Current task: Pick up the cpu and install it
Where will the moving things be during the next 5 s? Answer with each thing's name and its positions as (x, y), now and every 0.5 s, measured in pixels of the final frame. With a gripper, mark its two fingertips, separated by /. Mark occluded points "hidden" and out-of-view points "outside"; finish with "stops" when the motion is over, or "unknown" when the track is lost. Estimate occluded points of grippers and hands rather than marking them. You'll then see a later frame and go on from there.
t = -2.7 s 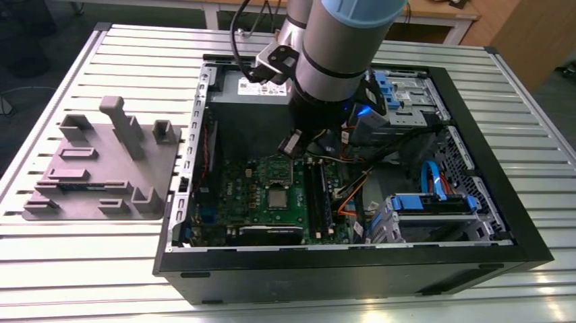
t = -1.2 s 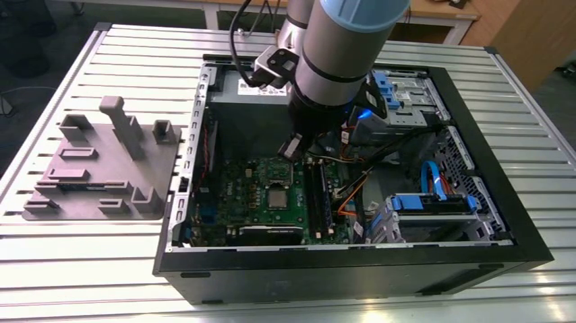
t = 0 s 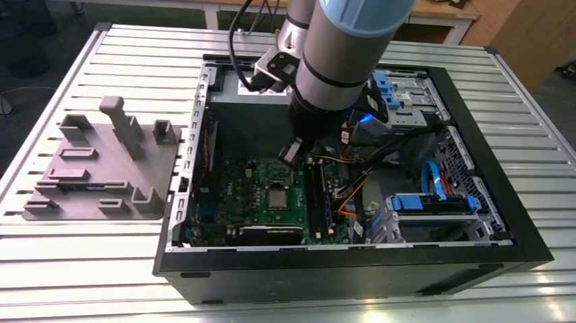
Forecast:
metal CPU socket load plate: (277, 173) (277, 174) (277, 174) (277, 175) (277, 176) (277, 176) (277, 179) (277, 184) (277, 188) (277, 193) (277, 198)

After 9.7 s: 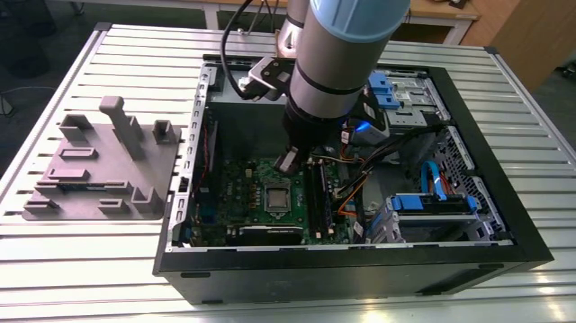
gripper: (298, 172)/(298, 172) (304, 170)/(304, 170) (309, 168)/(309, 168) (309, 168)/(309, 168) (309, 168)/(309, 168) (310, 168)/(310, 168) (314, 168)/(314, 168) (314, 164)/(314, 164) (314, 162)/(314, 162) (311, 159)/(311, 159) (308, 158)/(308, 159)

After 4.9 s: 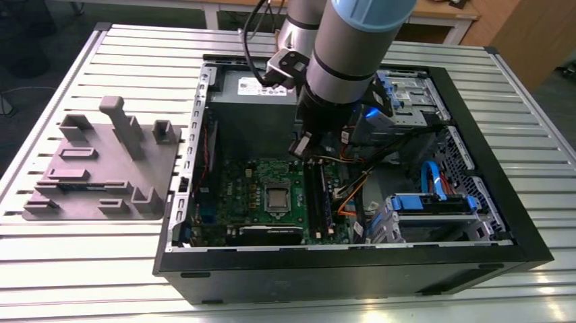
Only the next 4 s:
gripper: (308, 158)/(308, 158) (306, 159)/(306, 159) (305, 161)/(305, 161) (304, 166)/(304, 166) (305, 169)/(305, 170) stops

